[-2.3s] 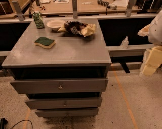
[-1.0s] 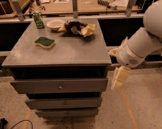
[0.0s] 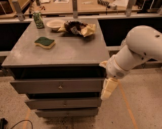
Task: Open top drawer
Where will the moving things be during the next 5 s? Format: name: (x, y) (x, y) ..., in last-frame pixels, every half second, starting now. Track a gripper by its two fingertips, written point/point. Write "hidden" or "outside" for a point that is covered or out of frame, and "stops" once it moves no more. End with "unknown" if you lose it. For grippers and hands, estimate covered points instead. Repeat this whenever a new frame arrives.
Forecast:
grey wooden drawer: (60, 78) (60, 78) (60, 78) (60, 78) (60, 78) (60, 79) (60, 84) stops
robot gripper: (99, 65)/(103, 99) (93, 70)/(97, 103) (87, 73)/(92, 105) (86, 74)/(91, 105) (86, 75)/(89, 101) (85, 78)/(87, 94) (85, 87)/(87, 93) (85, 87)/(87, 93) (86, 87)/(87, 91) (85, 86)/(87, 89) (84, 84)/(86, 87)

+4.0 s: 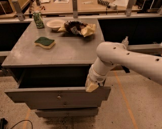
grey wooden drawer: (60, 84) (60, 84) (60, 84) (60, 84) (60, 84) (60, 84) (60, 84) (60, 84) (60, 86) (59, 89) (59, 93)
robot gripper: (86, 87)/(87, 91) (85, 86)/(87, 89) (84, 84)/(86, 87) (83, 84)/(85, 85) (83, 84)/(85, 85) (83, 84)/(84, 86) (82, 85)/(84, 87) (81, 86)/(83, 87) (81, 89)/(82, 90) (81, 92)/(82, 94) (82, 99)/(83, 101)

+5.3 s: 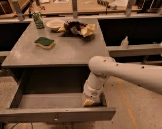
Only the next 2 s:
robot gripper: (83, 105)/(84, 106) (82, 104)/(84, 106) (87, 97)/(89, 99) (94, 87)/(96, 89) (101, 77)/(103, 79)

